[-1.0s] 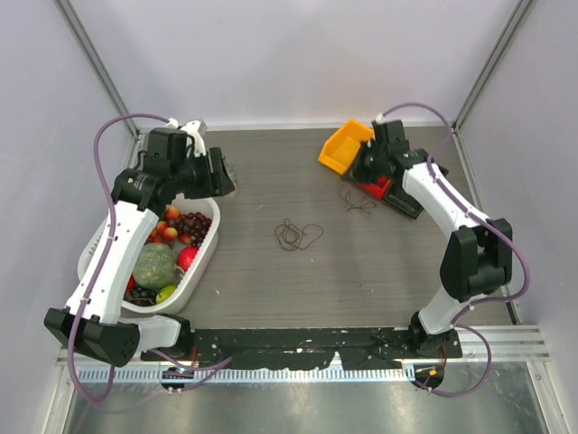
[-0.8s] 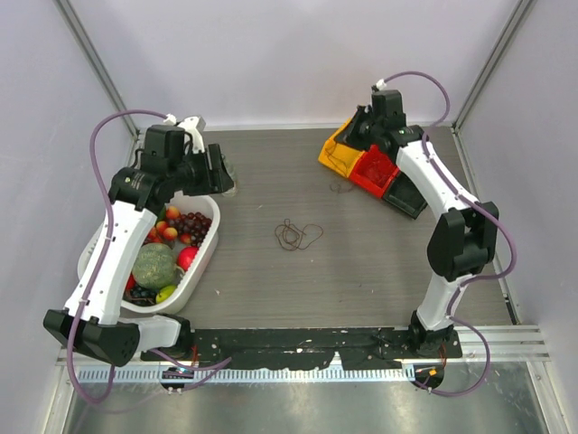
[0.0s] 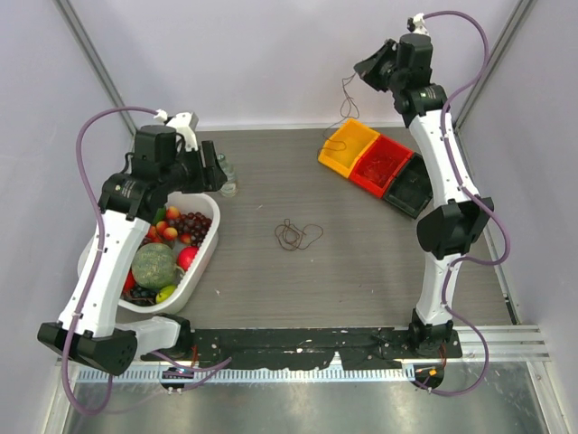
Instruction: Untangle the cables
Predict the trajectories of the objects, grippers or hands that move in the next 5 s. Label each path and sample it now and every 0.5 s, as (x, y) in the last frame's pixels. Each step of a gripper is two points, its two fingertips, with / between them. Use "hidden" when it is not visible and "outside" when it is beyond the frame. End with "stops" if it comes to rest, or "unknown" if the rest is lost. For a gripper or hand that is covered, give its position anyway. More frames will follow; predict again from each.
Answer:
thin brown cable: (342, 116) (348, 101) (343, 145) (342, 152) stops
thin brown cable: (297, 235) (297, 235) (297, 235) (297, 235) (297, 235) (297, 235) (296, 230) (300, 216) (332, 154) (342, 149) (345, 150)
robot's left gripper: (204, 178)/(226, 177) (202, 176)/(224, 175) (200, 175)/(222, 174) (200, 175)/(222, 173) (202, 180)/(224, 178) (204, 183)/(226, 181) (200, 188)/(222, 186) (198, 190)/(220, 188) (194, 192)/(216, 189) stops
robot's right gripper: (355, 69)/(355, 69) (363, 59)/(363, 59) (361, 108)/(361, 108) (352, 143)/(353, 143) (345, 140)/(366, 147) (275, 227)/(294, 217) (281, 237)/(293, 229) (288, 215)/(288, 215) (334, 141)/(334, 141) (343, 144)/(343, 144) (338, 131)/(355, 137)

